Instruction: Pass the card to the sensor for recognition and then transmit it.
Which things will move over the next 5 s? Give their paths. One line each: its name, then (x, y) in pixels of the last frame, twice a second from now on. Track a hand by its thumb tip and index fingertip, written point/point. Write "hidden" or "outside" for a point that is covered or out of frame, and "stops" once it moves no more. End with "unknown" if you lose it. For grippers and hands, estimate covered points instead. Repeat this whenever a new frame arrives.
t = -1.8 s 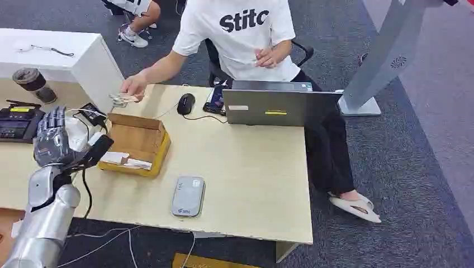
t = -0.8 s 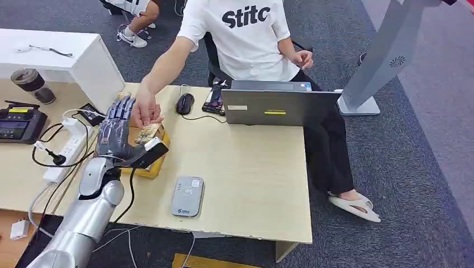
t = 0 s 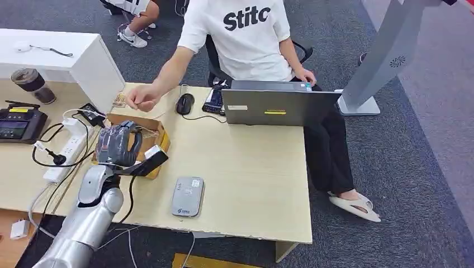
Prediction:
yellow-green picture card: (147, 131) (160, 134) (194, 151) (212, 170) (210, 170) (204, 170) (199, 170) (201, 183) (191, 195) (175, 185) (159, 143)
five-fingered robot hand: (139, 133)/(139, 127) (154, 136)/(153, 130) (190, 150)/(190, 143) (209, 168)/(210, 160) (206, 168)/(209, 160) (201, 167)/(204, 159) (196, 167)/(199, 159) (198, 180)/(201, 172) (189, 190)/(192, 183) (175, 181)/(178, 175) (155, 140)/(157, 133)
human hand on the left: (136, 103)/(132, 107) (142, 113)/(128, 115) (144, 117)/(127, 119) (144, 117)/(126, 120) (144, 117)/(127, 120) (144, 117)/(127, 120) (144, 117)/(127, 120) (144, 117)/(127, 120) (144, 117)/(127, 120) (145, 117)/(127, 120) (149, 114)/(135, 115)

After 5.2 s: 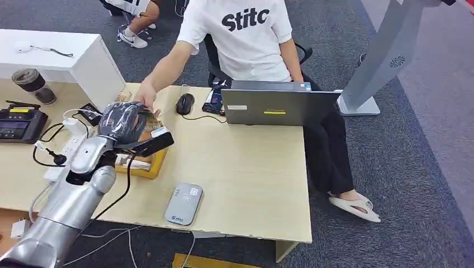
yellow-green picture card: (151, 121) (138, 86) (163, 80) (193, 117) (193, 123) stops
grey card reader: (184, 204) (184, 204) (184, 204) (184, 204) (184, 204) (184, 204) (183, 199) (181, 181) stops
five-fingered robot hand: (145, 118)/(147, 110) (111, 107)/(106, 75) (95, 117)/(87, 70) (96, 154)/(102, 110) (81, 167)/(97, 122) (85, 169)/(92, 128) (95, 179)/(97, 137) (104, 189)/(107, 149) (107, 192)/(111, 152) (106, 189)/(109, 151) (105, 185)/(107, 148)
human hand on the left: (151, 113)/(141, 112) (141, 88)/(129, 87) (163, 85)/(151, 83) (192, 117)/(184, 120) (192, 124)/(185, 128) (196, 138)/(191, 150) (193, 163)/(187, 179) (181, 139)/(174, 155) (151, 114)/(137, 120) (152, 118)/(136, 122) (151, 121)/(135, 123)

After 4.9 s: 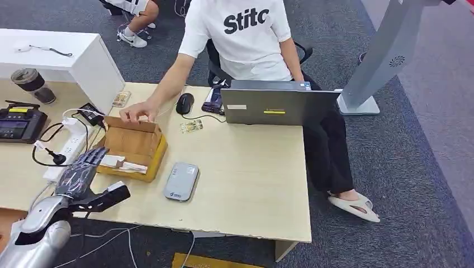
orange picture card: hidden hidden hidden hidden hidden (123, 204) (124, 203) (127, 201) (132, 158) (127, 155) (127, 156)
yellow cardboard box: (130, 150) (127, 150) (126, 150) (126, 150) (128, 147) (131, 142) stops
five-fingered robot hand: (104, 187)/(107, 150) (106, 177)/(107, 142) (122, 168)/(124, 135) (127, 163)/(130, 143) (123, 163)/(126, 146) (119, 165)/(124, 132) (116, 164)/(119, 128) (106, 164)/(107, 124) (104, 164)/(106, 124) (102, 161)/(104, 123) (95, 154)/(100, 119)
human hand on the left: (152, 121)/(136, 123) (149, 123)/(132, 123) (148, 123)/(131, 123) (147, 122)/(131, 123) (148, 118)/(133, 120) (152, 130)/(140, 132) (153, 170)/(146, 172) (136, 199)/(125, 198) (133, 152)/(126, 156) (123, 151)/(114, 155) (135, 133)/(122, 137)

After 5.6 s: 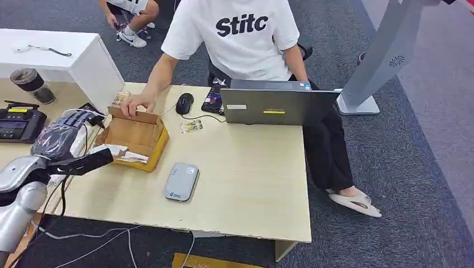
orange picture card: (127, 158) (127, 158) (127, 158) (125, 158) (124, 159) (123, 160) (122, 160) (122, 159) (103, 139) (80, 101) (101, 91)
five-fingered robot hand: (87, 147)/(96, 115) (111, 161)/(118, 130) (117, 164)/(124, 133) (118, 163)/(124, 139) (118, 162)/(123, 146) (118, 161)/(123, 152) (118, 161)/(121, 155) (118, 161)/(121, 155) (98, 141)/(100, 131) (71, 105)/(74, 94) (67, 102)/(57, 68)
human hand on the left: (149, 112)/(133, 115) (149, 112)/(133, 116) (149, 112)/(134, 115) (148, 113)/(133, 117) (147, 114)/(131, 118) (146, 115)/(130, 119) (146, 115)/(130, 119) (144, 116)/(130, 120) (111, 108)/(92, 110) (81, 89)/(69, 95) (101, 88)/(96, 96)

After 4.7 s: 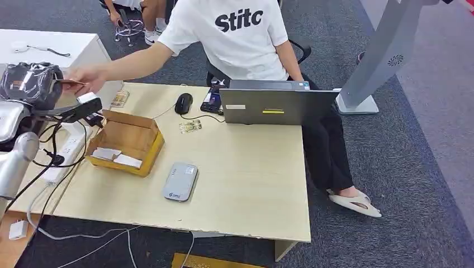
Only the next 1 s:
orange picture card: (70, 81) (121, 97) (126, 150)
five-fingered robot hand: (59, 86)/(61, 76) (73, 113)/(55, 63) outside
human hand on the left: (71, 78)/(64, 87) (121, 95)/(117, 102) (118, 139)/(115, 147)

